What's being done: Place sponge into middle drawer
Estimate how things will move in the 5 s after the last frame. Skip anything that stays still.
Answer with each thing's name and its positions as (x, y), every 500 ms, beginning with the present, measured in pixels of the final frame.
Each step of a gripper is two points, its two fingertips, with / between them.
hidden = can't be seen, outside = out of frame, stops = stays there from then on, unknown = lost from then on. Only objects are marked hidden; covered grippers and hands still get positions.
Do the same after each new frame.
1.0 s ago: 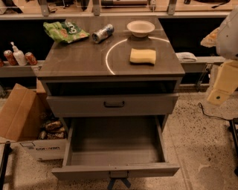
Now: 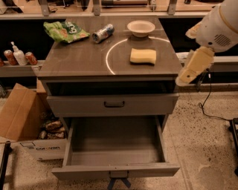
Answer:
yellow sponge: (143, 56) (143, 56) (143, 56) (143, 56) (143, 56) (143, 57) (141, 57) (136, 54) (132, 58) (134, 63) (141, 77)
robot gripper: (180, 82)/(181, 73) (162, 74)/(164, 65) (155, 71)/(157, 62) (152, 68)/(154, 60) (147, 68)/(150, 59) (142, 67)/(145, 58) (139, 64)/(141, 56) (135, 60)/(137, 53) (132, 63)/(134, 55) (134, 68)/(135, 60) (141, 84)/(142, 75)

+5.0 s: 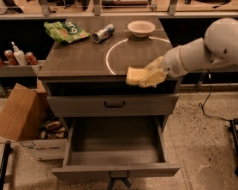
yellow sponge: (141, 77) (143, 86) (145, 95) (145, 105) (142, 118) (139, 124) (135, 131) (131, 136) (128, 138) (124, 137) (123, 134)
robot gripper: (141, 84)/(142, 75) (142, 93)/(144, 84) (144, 102)/(145, 93) (144, 112)/(145, 103) (141, 124)/(142, 115) (138, 130)/(139, 122) (135, 136)/(136, 129) (131, 141)/(132, 134) (127, 143)/(129, 136) (123, 141)/(125, 135) (122, 139)/(123, 132)

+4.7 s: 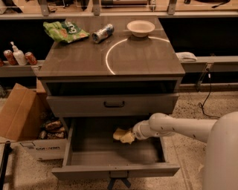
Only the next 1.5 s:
yellow sponge: (123, 135) (123, 133) (124, 136) (125, 140)
robot gripper: (122, 140)/(123, 134) (122, 138)/(123, 132) (123, 141)/(125, 135) (124, 145)/(126, 139)

